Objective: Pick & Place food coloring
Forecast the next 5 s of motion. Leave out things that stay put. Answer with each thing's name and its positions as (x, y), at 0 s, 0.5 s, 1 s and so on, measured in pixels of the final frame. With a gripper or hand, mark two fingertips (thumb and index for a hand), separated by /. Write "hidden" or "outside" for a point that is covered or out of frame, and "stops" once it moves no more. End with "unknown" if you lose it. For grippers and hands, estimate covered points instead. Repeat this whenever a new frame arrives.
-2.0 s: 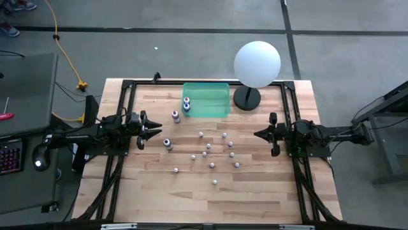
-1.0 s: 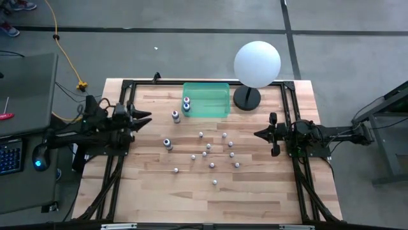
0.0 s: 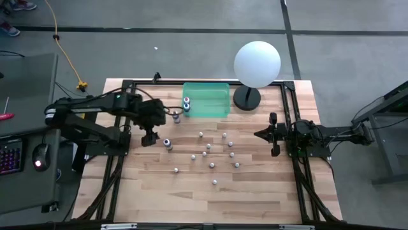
food coloring bottle with white cap: (168, 144) (168, 144) (168, 144) (168, 144) (168, 144) (168, 144) (168, 144) (170, 141) (171, 128) (175, 101) (177, 87)
robot's left gripper: (159, 125)/(159, 138) (164, 127)/(162, 140) (168, 134)/(165, 146) (169, 135)/(167, 147) (170, 137)/(168, 147) (169, 139)/(168, 146) (169, 139)/(168, 145) (170, 136)/(170, 142) (171, 123)/(171, 130) (171, 94)/(173, 101) (174, 77)/(175, 83)

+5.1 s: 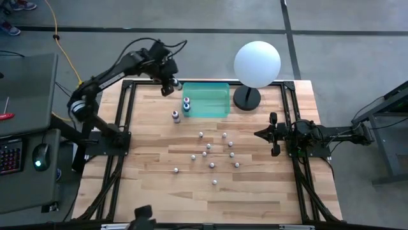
food coloring bottle with white cap: (177, 84) (181, 87) (183, 87) (184, 91) stops
operator's hand: outside outside (152, 223)/(149, 211) (156, 222)/(154, 209) (159, 222)/(156, 210) (161, 223)/(159, 210) (161, 224)/(159, 211) (161, 223)/(158, 210) (160, 221)/(157, 208) outside outside
robot's left gripper: (175, 79)/(176, 84) (180, 82)/(181, 87) (183, 82)/(182, 87) (184, 86)/(183, 91) (187, 91)/(185, 96) (185, 90)/(184, 95) (185, 91)/(185, 96) (186, 89)/(185, 97) (186, 85)/(185, 92) (180, 82)/(181, 90) (168, 99)/(167, 107)

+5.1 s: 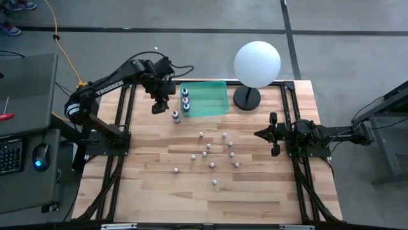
food coloring bottle with white cap: (176, 117) (176, 117) (176, 117) (176, 117) hidden hidden hidden hidden hidden hidden (180, 79)
robot's left gripper: (169, 100)/(168, 108) (172, 104)/(173, 113) (174, 102)/(176, 113) (175, 106)/(177, 116) (175, 108)/(177, 117) (176, 109)/(177, 116) (176, 110)/(177, 115) (176, 111)/(177, 115) (174, 107)/(175, 111) (176, 83)/(177, 88) (177, 71)/(178, 75)

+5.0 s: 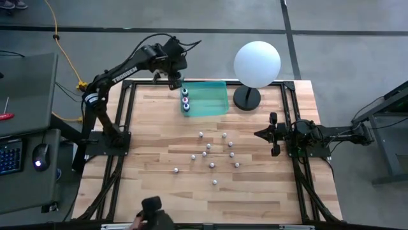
food coloring bottle with white cap: (180, 79) (183, 82) (184, 86) stops
operator's hand: (146, 223)/(140, 216) (154, 217)/(148, 207) (158, 216)/(152, 206) (160, 215)/(154, 206) (161, 215)/(154, 205) (161, 215)/(155, 204) outside outside outside outside outside
robot's left gripper: (177, 71)/(178, 75) (182, 76)/(183, 80) (183, 80)/(184, 83) (183, 83)/(184, 87) (184, 83)/(185, 88) (183, 82)/(184, 87) (188, 70)/(189, 76) (186, 82)/(187, 88) (171, 104)/(172, 111) (161, 135)/(162, 141) (166, 153)/(166, 159)

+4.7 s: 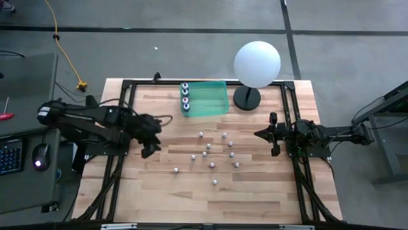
robot's left gripper: (161, 143)/(161, 149) (168, 158)/(167, 165) (173, 162)/(172, 170) (179, 164)/(177, 173) (177, 165)/(176, 174) stops

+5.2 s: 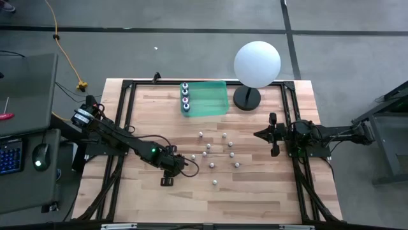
robot's left gripper: (178, 167)/(177, 173) (178, 170)/(177, 172) (181, 166)/(181, 169) (190, 148)/(191, 150) (200, 120)/(201, 123) (201, 103)/(202, 105) (198, 90)/(199, 92) (203, 95)/(204, 96) (212, 90)/(213, 92) (210, 96)/(210, 98) (209, 92)/(210, 94)

